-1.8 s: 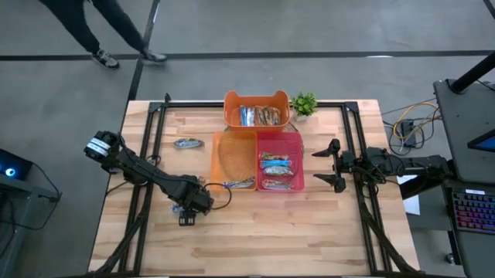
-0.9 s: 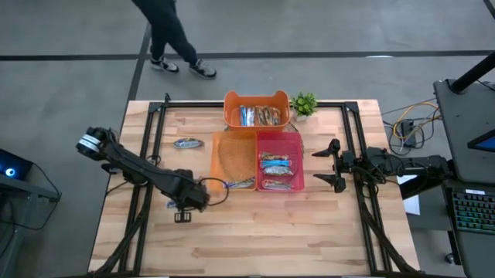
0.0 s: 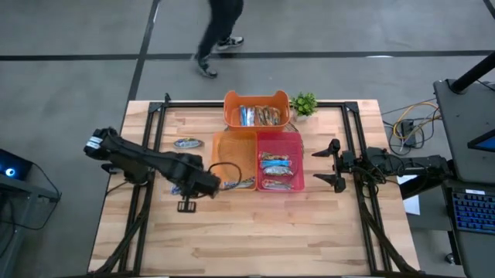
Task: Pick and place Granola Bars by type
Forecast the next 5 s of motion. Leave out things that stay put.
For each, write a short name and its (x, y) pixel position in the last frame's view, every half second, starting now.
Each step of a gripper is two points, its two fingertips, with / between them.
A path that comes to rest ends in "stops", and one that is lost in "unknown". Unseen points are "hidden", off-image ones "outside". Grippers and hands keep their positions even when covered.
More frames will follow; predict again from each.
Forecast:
blue-wrapped granola bar: (187, 190) (212, 177) (231, 168) (237, 171) (236, 173) stops
robot's left gripper: (195, 189)/(195, 189) (218, 176)/(218, 176) (238, 167)/(238, 167) (245, 170)/(245, 170) (244, 173)/(244, 173) (244, 174)/(243, 176) (243, 163)/(241, 174) (230, 153)/(229, 168) (207, 144)/(204, 159) (199, 130)/(197, 144) (198, 116)/(197, 129)

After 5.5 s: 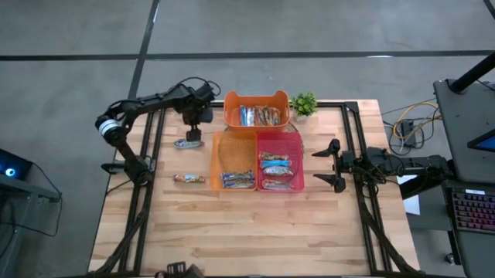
blue-wrapped granola bar: (188, 143) (188, 143) (188, 143) (186, 140) (183, 146) (179, 167) (187, 179) (205, 171) (223, 164) (234, 161) (235, 165)
robot's left gripper: (198, 121)/(198, 134) (197, 130)/(197, 142) (197, 137)/(197, 145) (196, 139)/(196, 140) (193, 138)/(193, 138) (188, 164)/(188, 164) (199, 181)/(199, 181) (227, 171)/(227, 171) (239, 161)/(239, 162) (243, 160)/(243, 160) (243, 165)/(243, 165)

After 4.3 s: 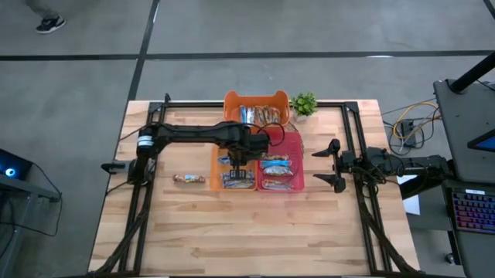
blue-wrapped granola bar: (234, 160) (235, 164) (236, 168) stops
robot's left gripper: (242, 159)/(242, 159) (241, 163)/(241, 163) (244, 167)/(244, 167) (244, 168)/(244, 170) (242, 161)/(241, 171) (243, 150)/(242, 163) (238, 153)/(237, 167) (230, 172)/(228, 186) (205, 175)/(202, 188) (193, 171)/(189, 184) (192, 168)/(188, 180)

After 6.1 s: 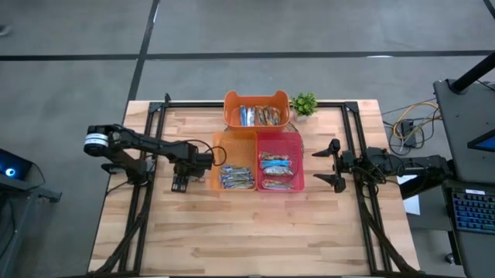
tan granola bar with light blue label: (189, 178) (189, 176) (188, 170) (187, 164) (213, 160) (238, 155) (257, 150) (263, 142) (271, 139) (278, 141) (280, 142)
robot's left gripper: (189, 171)/(186, 181) (188, 174)/(188, 174) (189, 168)/(189, 168) (182, 164)/(182, 164) (203, 159)/(203, 159) (231, 154)/(231, 154) (251, 150)/(251, 150) (255, 141)/(255, 141) (264, 138)/(264, 138) (271, 141)/(271, 141) (275, 141)/(275, 141)

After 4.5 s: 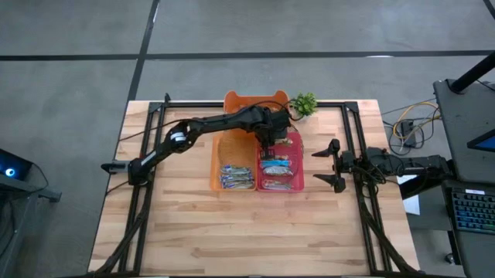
tan granola bar with light blue label: (278, 141) (280, 142) (279, 147) (277, 148) stops
robot's left gripper: (271, 141)/(271, 141) (275, 141)/(275, 141) (272, 146)/(272, 146) (269, 147)/(269, 148) (268, 146)/(268, 146) (266, 141)/(266, 147) (261, 134)/(261, 141) (252, 136)/(252, 144) (231, 147)/(232, 155) (212, 163)/(210, 175) (200, 165)/(199, 179)

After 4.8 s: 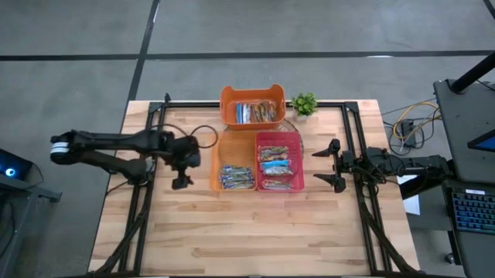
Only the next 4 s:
robot's left gripper: (198, 166)/(196, 181) (207, 161)/(208, 174) (208, 156)/(208, 170) (205, 155)/(204, 168) (200, 151)/(200, 164) (195, 150)/(195, 162) stops

